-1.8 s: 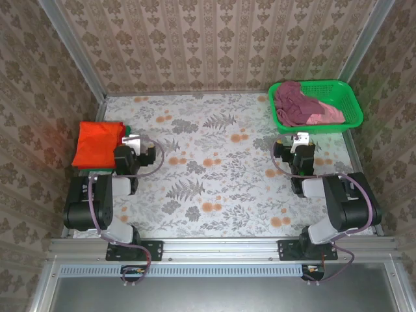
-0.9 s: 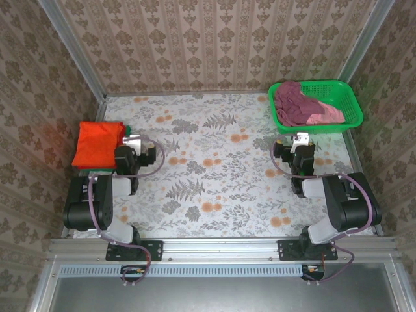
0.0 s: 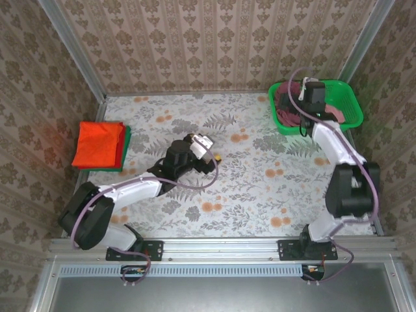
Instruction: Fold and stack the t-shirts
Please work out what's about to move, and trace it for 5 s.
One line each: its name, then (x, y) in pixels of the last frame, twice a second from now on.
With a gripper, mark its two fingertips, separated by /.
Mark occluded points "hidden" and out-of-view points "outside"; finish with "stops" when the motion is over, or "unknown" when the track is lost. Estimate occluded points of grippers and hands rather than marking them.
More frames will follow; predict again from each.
mauve t-shirt: (296, 105) (296, 104) (295, 102) (294, 100) (273, 105) (239, 116) (221, 131) (213, 137) (210, 142) stops
robot's left gripper: (200, 139)/(218, 155) (210, 147)/(225, 165) (210, 149)/(226, 166) (211, 147)/(227, 164) (198, 141)/(217, 156) (173, 142)/(194, 152) (170, 148)/(191, 156) (168, 154)/(190, 161) (167, 166)/(190, 168) (195, 159)/(218, 163) (212, 161)/(231, 165)
robot's right gripper: (285, 98)/(308, 102) (287, 101)/(305, 106) (294, 105)/(294, 105) (297, 70)/(297, 70) (266, 53)/(266, 53) (234, 48)/(234, 48) (202, 73)/(202, 73) (189, 80)/(189, 80) (173, 95)/(191, 90) (224, 122)/(242, 122) (250, 144)/(269, 148)

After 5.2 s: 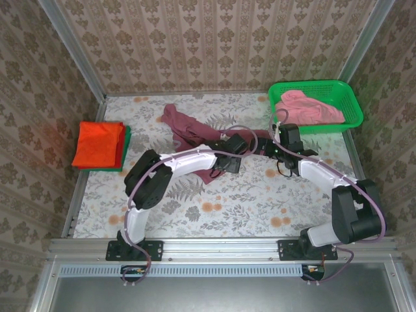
mauve t-shirt: (210, 143) (210, 143) (210, 143) (209, 143) (208, 142) (206, 144) (200, 148) (195, 152) (191, 157) (188, 161) (191, 162)
robot's left gripper: (216, 162)/(233, 165) (224, 157)/(237, 160) (228, 158)/(235, 160) (232, 159)/(232, 159) (224, 150)/(224, 150) (175, 153)/(175, 153) (151, 167)/(151, 167) (137, 178)/(137, 178) (130, 200)/(130, 200) stops
robot's right gripper: (253, 144)/(272, 148) (253, 145)/(272, 149) (253, 145)/(272, 149) (253, 145)/(272, 149) (253, 146)/(271, 151) (251, 149)/(269, 155) (261, 148)/(267, 150) (279, 141)/(279, 141) (259, 141)/(277, 144) (253, 150)/(265, 151) (264, 152)/(264, 152)

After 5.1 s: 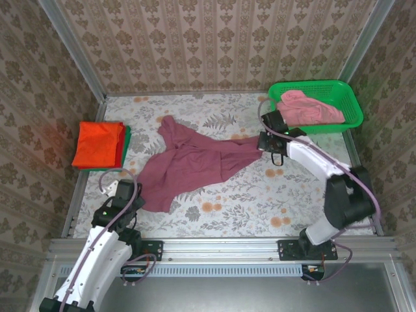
mauve t-shirt: (191, 162) (209, 162) (212, 162) (212, 162) (211, 162) (210, 162) (204, 163) stops
robot's left gripper: (130, 200)/(131, 200) (132, 199)/(132, 199) (124, 202)/(143, 188) (132, 179)/(150, 171) (154, 163)/(163, 159) (162, 160)/(169, 155) (141, 167)/(154, 156) (139, 190)/(151, 180) (143, 200)/(152, 194) (144, 200)/(146, 199) (144, 199)/(145, 199)
robot's right gripper: (267, 144)/(267, 144) (258, 96)/(258, 96) (252, 110)/(273, 113) (256, 146)/(274, 150) (246, 162)/(261, 167) (243, 159)/(257, 164) (241, 152)/(255, 158) (244, 143)/(258, 150) (245, 143)/(258, 149) (245, 143)/(258, 149) (251, 150)/(266, 157)

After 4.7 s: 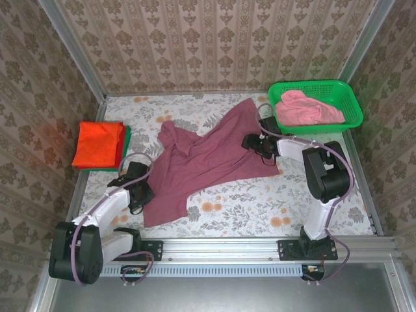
mauve t-shirt: (205, 161) (205, 162) (205, 162) (205, 163) (205, 164) (206, 160) (210, 140) (205, 130) (198, 122) (187, 75) (196, 88)
robot's left gripper: (144, 200)/(144, 200) (145, 196)/(145, 196) (146, 195)/(146, 195) (146, 194)/(146, 194) (146, 194)/(146, 194) (145, 192)/(145, 192) (134, 165)/(135, 165) (95, 96)/(95, 96) (86, 55)/(87, 55) (88, 20)/(88, 20) (100, 77)/(101, 77)
robot's right gripper: (246, 144)/(260, 151) (261, 154)/(275, 161) (270, 170)/(282, 175) (270, 173)/(282, 178) (270, 177)/(284, 181) (277, 179)/(277, 179) (281, 150)/(281, 150) (311, 82)/(311, 82) (298, 48)/(298, 48) (280, 20)/(280, 20) (282, 70)/(282, 70)

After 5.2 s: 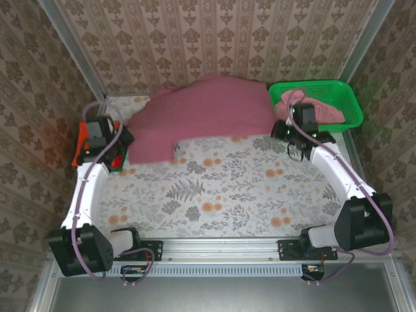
mauve t-shirt: (205, 116) (207, 140) (208, 147) stops
robot's left gripper: (128, 134)/(128, 134) (141, 179)/(141, 179) (134, 194)/(144, 182) (152, 155)/(167, 144) (149, 158)/(163, 146) (145, 153)/(159, 140) (135, 174)/(154, 161) (143, 204)/(156, 194) (142, 204)/(152, 197) (147, 203)/(147, 202) (148, 198)/(148, 198)
robot's right gripper: (275, 127)/(275, 127) (277, 175)/(277, 175) (277, 173)/(288, 178) (252, 151)/(268, 154) (245, 148)/(260, 152) (239, 141)/(254, 145) (251, 145)/(267, 149) (255, 153)/(271, 158) (256, 156)/(272, 161) (256, 156)/(272, 161) (278, 164)/(291, 172)

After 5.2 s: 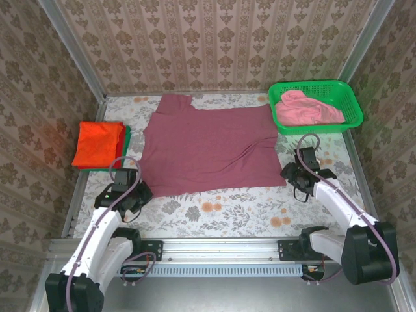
mauve t-shirt: (209, 147) (209, 147) (209, 147) (209, 147) (209, 147) (209, 148) (209, 151) (209, 146) (210, 141) stops
robot's left gripper: (148, 195)/(148, 195) (149, 193)/(149, 193) (149, 193)/(149, 193) (148, 194)/(148, 194) (148, 193)/(148, 193) (148, 192)/(148, 192) (146, 197)/(146, 197) (143, 182)/(144, 182) (143, 162)/(143, 162) (146, 148)/(146, 147) (151, 136)/(152, 136)
robot's right gripper: (286, 173)/(297, 180) (281, 182)/(287, 186) (284, 183)/(284, 183) (282, 179)/(290, 185) (280, 182)/(286, 186) (284, 184)/(284, 184) (288, 191)/(288, 191) (288, 177)/(288, 177) (284, 160)/(284, 160) (285, 154)/(285, 154) (284, 153)/(284, 153)

